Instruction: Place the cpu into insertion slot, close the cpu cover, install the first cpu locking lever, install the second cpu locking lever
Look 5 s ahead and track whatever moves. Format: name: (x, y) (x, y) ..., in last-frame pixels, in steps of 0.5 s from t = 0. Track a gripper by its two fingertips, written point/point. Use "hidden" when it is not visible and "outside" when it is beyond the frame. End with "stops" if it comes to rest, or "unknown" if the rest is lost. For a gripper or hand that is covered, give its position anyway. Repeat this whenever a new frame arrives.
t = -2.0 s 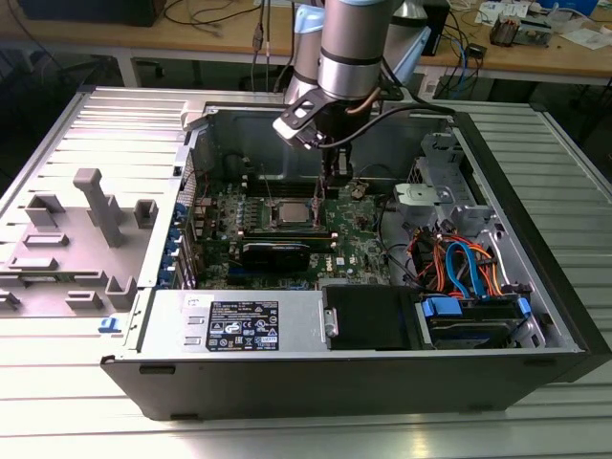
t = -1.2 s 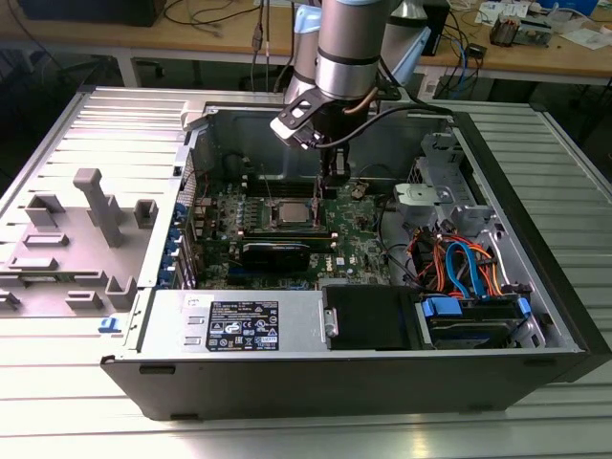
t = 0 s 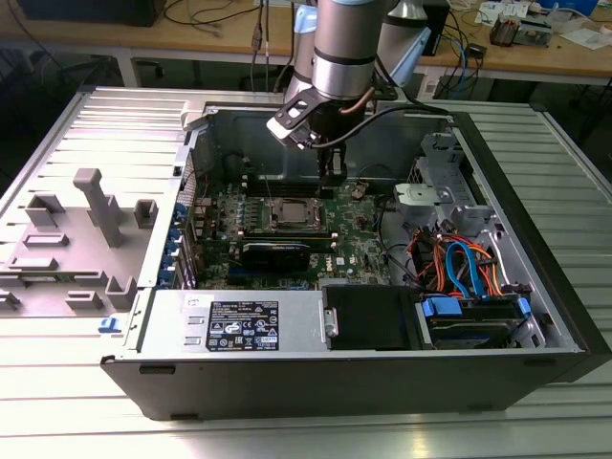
gripper: (325, 197)/(325, 197) (324, 197)/(324, 197) (319, 197)/(319, 197) (309, 198)/(309, 197) (294, 199)/(294, 199) (291, 199)/(291, 199) (291, 199)/(291, 199) (291, 199)/(291, 199) stops

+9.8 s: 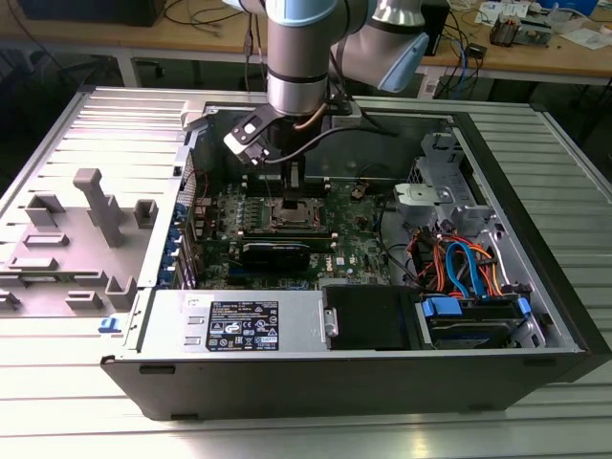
gripper: (290, 207)/(290, 207) (291, 206)/(291, 206) (297, 206)/(297, 206) (297, 206)/(297, 206) (297, 206)/(297, 206) (297, 205)/(297, 205) (297, 202)/(297, 202) (297, 201)/(297, 200) stops

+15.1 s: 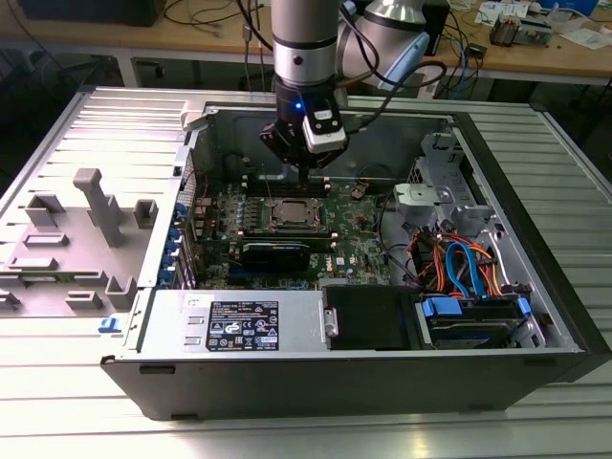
gripper: (305, 183)/(304, 183) (300, 181)/(299, 181) (299, 181)/(299, 181) (297, 181)/(296, 181) (296, 180)/(295, 180) (295, 180)/(295, 180) (295, 180)/(294, 180) (295, 180)/(294, 180) (294, 180)/(293, 180) (286, 179)/(286, 179) (279, 179)/(279, 179)

